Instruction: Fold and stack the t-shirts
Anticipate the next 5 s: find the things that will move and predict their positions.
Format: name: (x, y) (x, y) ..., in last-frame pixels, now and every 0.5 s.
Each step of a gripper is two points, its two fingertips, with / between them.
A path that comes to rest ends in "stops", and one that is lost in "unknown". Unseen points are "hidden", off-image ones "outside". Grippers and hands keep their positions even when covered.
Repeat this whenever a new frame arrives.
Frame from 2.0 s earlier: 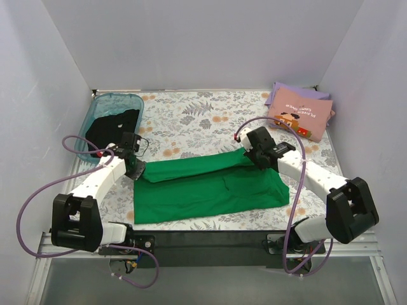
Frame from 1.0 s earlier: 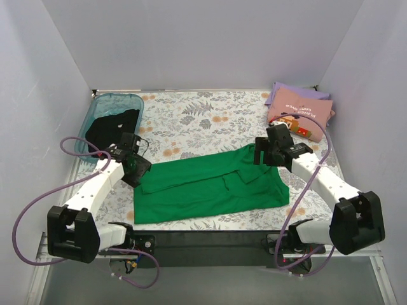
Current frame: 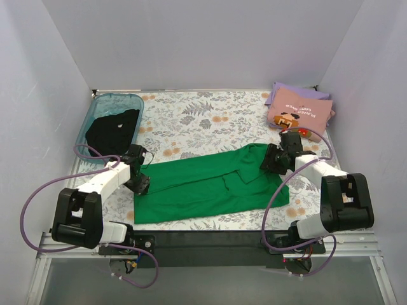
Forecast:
robot's left gripper: (146, 191)/(146, 191) (145, 185)/(145, 185) (143, 185)/(143, 185) (142, 185)/(142, 185) (142, 186)/(142, 186) (142, 185)/(142, 185) (139, 181)/(139, 181) (136, 194)/(135, 184) (138, 184)/(138, 168) (146, 186)/(146, 171) (140, 192)/(139, 176)
robot's right gripper: (262, 167)/(272, 170) (263, 163)/(267, 165) (265, 163)/(265, 163) (262, 162)/(267, 164) (262, 159)/(266, 160) (265, 162)/(265, 162) (268, 168)/(268, 168) (262, 179)/(278, 184) (266, 159)/(275, 160) (263, 146)/(268, 147) (263, 143)/(272, 144)

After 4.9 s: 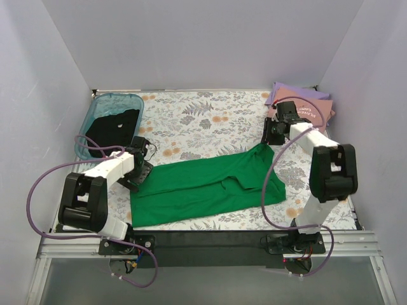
green t-shirt: (209, 187) (207, 187) (204, 183) (204, 170) (209, 166) (212, 166) (212, 166) (212, 166) (213, 166) (214, 168) (213, 155)
robot's left gripper: (142, 189)/(141, 173) (134, 191)/(132, 175) (156, 197)/(160, 180) (176, 204)/(182, 187) (217, 212)/(227, 196) (208, 205)/(219, 187) (167, 220)/(180, 200) (174, 224)/(181, 214) (187, 222)/(187, 222) (183, 225)/(183, 225) (190, 189)/(190, 189)
robot's right gripper: (262, 142)/(270, 143) (253, 181)/(271, 183) (248, 177)/(265, 182) (229, 123)/(243, 126) (219, 109)/(232, 112) (223, 105)/(239, 107) (237, 180)/(253, 179) (230, 221)/(246, 220) (235, 224)/(239, 224) (242, 225)/(242, 225) (238, 191)/(238, 191)

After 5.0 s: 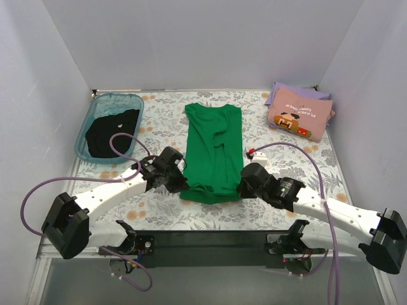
green t-shirt: (213, 154) (214, 145) (214, 142) (214, 142) (214, 142) (214, 146) (214, 156) (212, 170) (210, 165) (210, 155) (209, 145)
robot's left gripper: (190, 185)/(190, 185) (194, 152)/(194, 152) (194, 144)/(194, 144) (190, 148)/(196, 131) (177, 183)/(184, 163) (185, 179)/(188, 171) (191, 173)/(191, 173) (188, 209)/(188, 209) (191, 189)/(191, 189) (181, 147)/(181, 147) (181, 128)/(181, 128)
robot's right gripper: (239, 188)/(239, 188) (242, 151)/(242, 151) (241, 143)/(241, 143) (229, 142)/(245, 143) (238, 176)/(254, 177) (240, 178)/(250, 180) (241, 178)/(241, 178) (245, 206)/(245, 206) (247, 189)/(247, 189) (243, 140)/(243, 140) (237, 120)/(237, 120)

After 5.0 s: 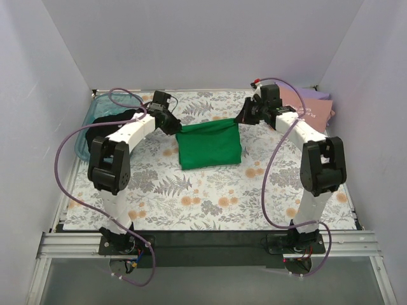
green t-shirt: (209, 144) (209, 145) (209, 146) (209, 146) (213, 133) (238, 114) (258, 106) (277, 94) (290, 96) (294, 108) (295, 109)
robot's left gripper: (181, 129)/(181, 127) (177, 134)/(182, 116) (166, 169)/(171, 148) (163, 176)/(167, 155) stops
robot's right gripper: (236, 120)/(236, 120) (229, 122)/(245, 124) (228, 141)/(246, 139) (228, 148)/(236, 147) (234, 129)/(235, 129) (267, 105)/(267, 105) (280, 94)/(280, 94) (295, 79)/(296, 79) (314, 93)/(314, 93) (314, 114)/(323, 117) (312, 115)/(332, 123)

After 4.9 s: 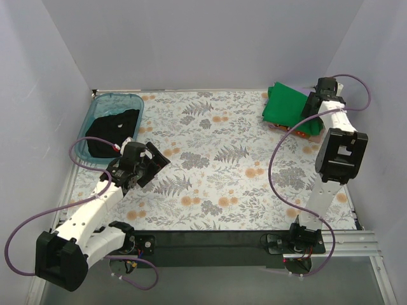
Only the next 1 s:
robot's right gripper: (311, 116)/(331, 123) (289, 140)/(311, 147) (272, 173)/(291, 179)

